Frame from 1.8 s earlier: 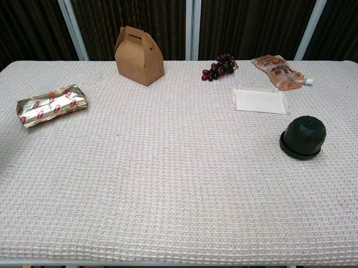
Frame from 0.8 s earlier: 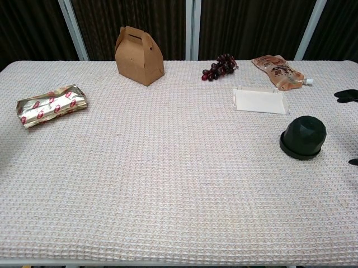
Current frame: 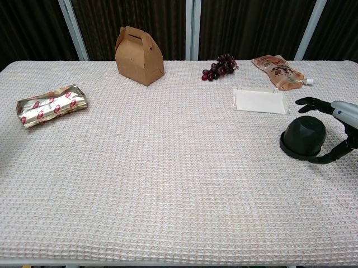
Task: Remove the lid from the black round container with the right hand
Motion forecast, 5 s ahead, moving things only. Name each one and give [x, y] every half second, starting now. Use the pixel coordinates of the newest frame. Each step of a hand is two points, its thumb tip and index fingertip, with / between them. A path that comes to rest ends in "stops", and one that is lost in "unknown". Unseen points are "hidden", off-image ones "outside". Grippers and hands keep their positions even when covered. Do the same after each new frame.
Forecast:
black faceted dome lid: [304, 135] [304, 135] [303, 135] [304, 134] [310, 116] [331, 46] [331, 57] [342, 25] [349, 18] [261, 93] [248, 110]
black round container base: [300, 144] [300, 144] [299, 143] [300, 143] [304, 125] [329, 54] [327, 66] [339, 31] [348, 28] [256, 103] [243, 120]
right robot hand: [309, 160]/[296, 102] [308, 162]/[296, 106] [304, 159]/[294, 106] [303, 158]/[294, 105] [306, 141]/[302, 93] outside [322, 120]/[309, 74] outside outside [246, 141]/[227, 88] [251, 141]/[233, 91]

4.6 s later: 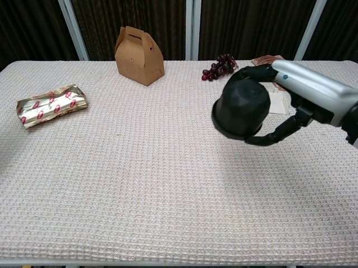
black faceted dome lid: [243, 108] [250, 111] [319, 85] [298, 93] [295, 120] [303, 137] [303, 140] [303, 141] [318, 123] [337, 110] [349, 129]
black round container base: [237, 118] [244, 121] [314, 96] [294, 104] [291, 129] [300, 145] [300, 149] stops
right robot hand: [246, 141]/[227, 88] [253, 142]/[234, 92] [321, 113]/[308, 70] [301, 122]/[286, 77] [299, 146]/[282, 104] [307, 161]/[289, 122] [310, 163]/[288, 114] [309, 156]/[287, 110] [322, 136]/[307, 96] [341, 121]/[331, 87] [357, 137]/[346, 106]

